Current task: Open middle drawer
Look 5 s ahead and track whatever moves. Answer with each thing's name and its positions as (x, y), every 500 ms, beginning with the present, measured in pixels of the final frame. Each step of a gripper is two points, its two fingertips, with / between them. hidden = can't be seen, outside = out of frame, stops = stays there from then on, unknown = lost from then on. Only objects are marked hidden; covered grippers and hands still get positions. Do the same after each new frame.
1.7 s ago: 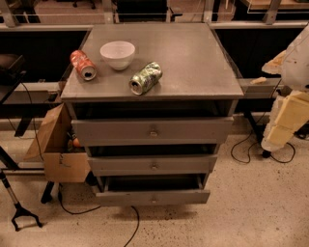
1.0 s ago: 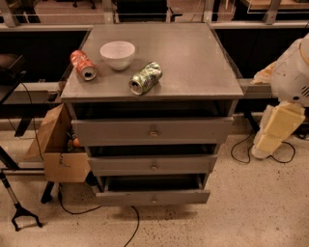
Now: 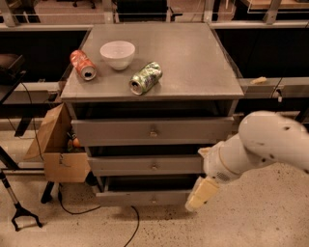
robot gripper: (190, 207)/(199, 151) (175, 204)/(187, 156) (168, 200)/(181, 156) (164, 194)/(176, 152) (162, 185)/(175, 149) (166, 182)/(178, 149) (169, 178)/(180, 153) (173, 172)/(181, 157) (178, 165)/(181, 160) stops

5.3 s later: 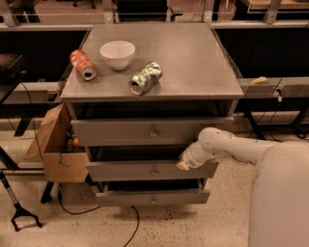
robot gripper: (178, 166)/(181, 160) (175, 174)/(182, 156) (171, 183)/(182, 151) (173, 185)/(184, 152) (175, 182)/(184, 157) (176, 177)/(184, 161) (179, 174)/(183, 165) (180, 176)/(184, 167) (180, 178)/(184, 168) (179, 185)/(186, 163) (179, 191)/(188, 160)

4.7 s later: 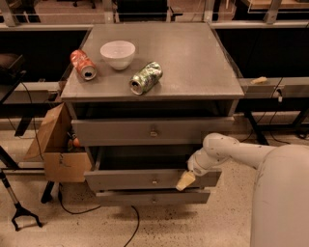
gray drawer with knob: (153, 169) (153, 169) (153, 169) (153, 171) (153, 173) (153, 176) (153, 177) stops
robot gripper: (179, 188)/(187, 161) (179, 192)/(188, 160) (179, 196)/(188, 159) (181, 192)/(188, 167) (186, 186)/(188, 177) (188, 193)/(190, 184) (189, 194)/(191, 186) (188, 195)/(191, 185) (187, 206)/(193, 180) (187, 213)/(195, 178) (189, 210)/(194, 185)

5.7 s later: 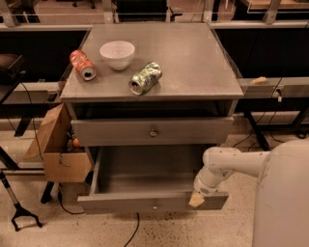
robot gripper: (192, 205)/(194, 195) (192, 205)/(194, 195) (191, 205)/(194, 195) (190, 210)/(194, 192) (189, 226)/(195, 183) (190, 223)/(195, 187) (190, 216)/(195, 194) (192, 212)/(195, 198) stops

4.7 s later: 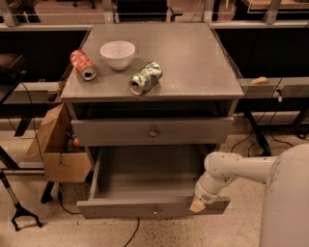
robot gripper: (192, 210)/(195, 201) (193, 210)/(195, 201) (193, 210)/(195, 201) (193, 217)/(196, 196) (193, 224)/(197, 191) (193, 229)/(198, 188) (193, 230)/(198, 188) (192, 229)/(198, 189) (191, 227)/(196, 191) (190, 218)/(195, 198) (191, 215)/(195, 203)

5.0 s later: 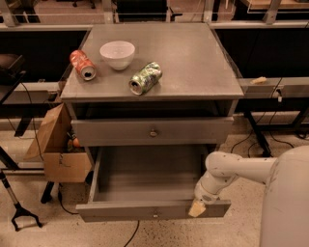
robot gripper: (191, 215)/(195, 203) (192, 214)/(195, 203) (192, 214)/(195, 204) (192, 218)/(195, 199) (193, 229)/(197, 188) (191, 233)/(193, 188) (190, 236)/(189, 189) (188, 234)/(186, 190) (184, 227)/(183, 195) (182, 217)/(183, 202) (182, 215)/(183, 203)

